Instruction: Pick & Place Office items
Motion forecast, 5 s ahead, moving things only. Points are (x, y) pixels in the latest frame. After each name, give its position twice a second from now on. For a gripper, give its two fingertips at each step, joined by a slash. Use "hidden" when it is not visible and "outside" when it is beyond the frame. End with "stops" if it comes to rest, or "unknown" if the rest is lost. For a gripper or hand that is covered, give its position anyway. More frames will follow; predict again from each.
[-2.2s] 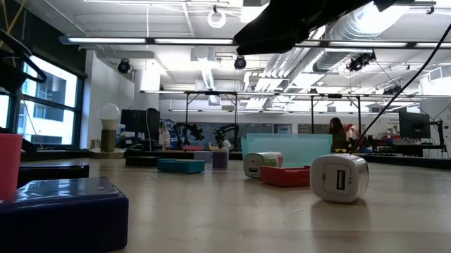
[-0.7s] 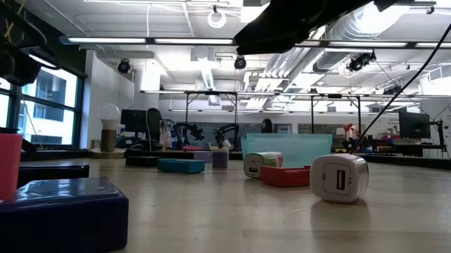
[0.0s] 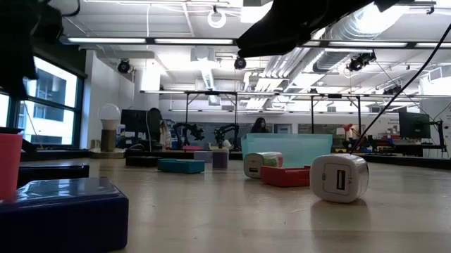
small purple charger block: (220, 159) (220, 159) (220, 159) (220, 159) (220, 159) (220, 159) (220, 159) (220, 159) (220, 159) (220, 158) (219, 142)
robot's left gripper: (29, 94)/(37, 76) (110, 55)/(109, 47) (137, 87)/(137, 84) (183, 96)/(180, 91) (209, 137)/(207, 138) (215, 148)/(212, 151) (219, 151)/(215, 155) (219, 157)/(216, 161) (222, 154)/(220, 157) (221, 156)/(219, 157) (219, 150)/(217, 151)
robot's right gripper: (238, 46)/(239, 55) (238, 53)/(244, 59) (239, 55)/(245, 60) (244, 51)/(252, 55) (247, 50)/(254, 54) (248, 52)/(255, 56) (248, 52)/(255, 56) (248, 52)/(255, 56) (249, 53)/(255, 56) (249, 53)/(255, 56) (253, 50)/(251, 59)

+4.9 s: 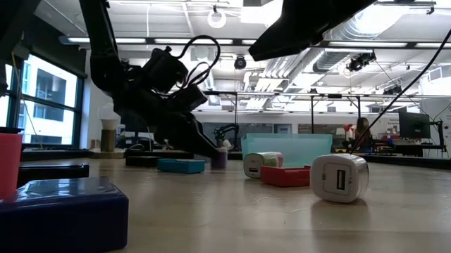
small purple charger block: (219, 158) (218, 78) (213, 51) (221, 56) (223, 55) (224, 55) (226, 58) (226, 56) (228, 58) (251, 82) (276, 90)
robot's left gripper: (220, 155)/(218, 156) (221, 76)/(217, 73) (216, 51)/(214, 47) (225, 55)/(222, 51) (226, 55)/(224, 51) (227, 55)/(225, 50) (228, 59)/(226, 56) (230, 58)/(228, 53) (230, 57)/(228, 48) (227, 46)/(224, 33) (217, 76)/(214, 60)
robot's right gripper: (250, 52)/(253, 58) (256, 48)/(251, 60) (238, 50)/(243, 61) (220, 63)/(228, 70) (221, 64)/(228, 71) (221, 66)/(225, 70) (221, 68)/(223, 71) (222, 68)/(224, 72) (222, 69)/(225, 72) (250, 97)/(252, 98) (275, 107)/(279, 106)

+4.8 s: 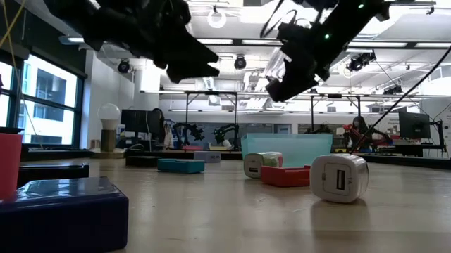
robot's left gripper: (219, 73)/(218, 60) (214, 80)/(209, 62) (209, 88)/(205, 70) (209, 88)/(205, 69) (210, 86)/(207, 67) (209, 83)/(203, 62) (210, 77)/(204, 55) (210, 78)/(203, 55) (209, 75)/(200, 51) (209, 73)/(200, 50) (210, 71)/(201, 47)
robot's right gripper: (276, 101)/(280, 101) (281, 122)/(284, 122) (294, 145)/(298, 144) (297, 154)/(301, 154) (295, 150)/(301, 150) (301, 117)/(304, 119) (348, 101)/(350, 108) (347, 104)/(345, 109) (370, 105)/(365, 112) outside/(438, 101) outside

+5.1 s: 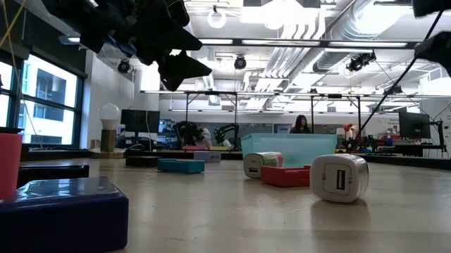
flat blue box: hidden hidden hidden hidden (340, 105) (289, 81) (271, 51) (253, 20) (240, 4) (237, 8) (235, 11)
robot's left gripper: (210, 71)/(201, 47) (211, 70)/(202, 46) (211, 71)/(203, 48) (211, 69)/(202, 47) (212, 69)/(204, 48) (217, 65)/(206, 45) (219, 61)/(209, 38) (222, 51)/(213, 25) (228, 26)/(217, 1) (229, 3)/outside (232, 8)/outside
robot's right gripper: outside outside outside outside (377, 121)/(368, 116) (295, 90)/(293, 84) (254, 24)/(256, 25) outside/(244, 1) (236, 2)/(237, 8) (233, 9)/(234, 15) (229, 15)/(230, 20)

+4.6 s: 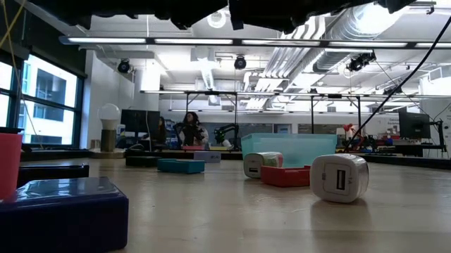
flat blue box: (236, 9) (234, 11) (232, 13) (231, 17) (216, 30) (152, 37) (75, 39) hidden hidden hidden hidden
robot's left gripper: (229, 0)/outside (234, 10)/outside (236, 8)/outside (236, 8)/outside (226, 23)/(225, 10) (165, 41)/(164, 26) (65, 54)/(60, 27) outside outside outside outside
robot's right gripper: (232, 11)/(233, 17) (228, 16)/(230, 21) (228, 17)/(230, 22) (229, 18)/(230, 24) (232, 26)/(233, 39) (234, 33)/(234, 44) (235, 38)/(236, 48) (238, 44)/(237, 52) stops

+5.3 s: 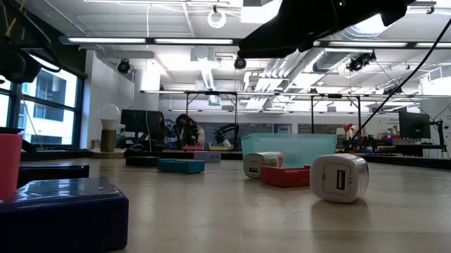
robot's left gripper: outside outside outside outside (42, 103)/(57, 87) (93, 72)/(94, 44) (111, 98)/(105, 81) (126, 61)/(93, 43) (141, 44)/(86, 31) outside outside
robot's right gripper: (239, 48)/(238, 56) (241, 51)/(239, 58) (241, 51)/(239, 58) (242, 53)/(240, 59) (250, 56)/(244, 62) (250, 57)/(244, 63) (250, 57)/(244, 63) (245, 63)/(243, 67) (247, 66)/(242, 64) (273, 59)/(256, 66) (288, 56)/(269, 72)

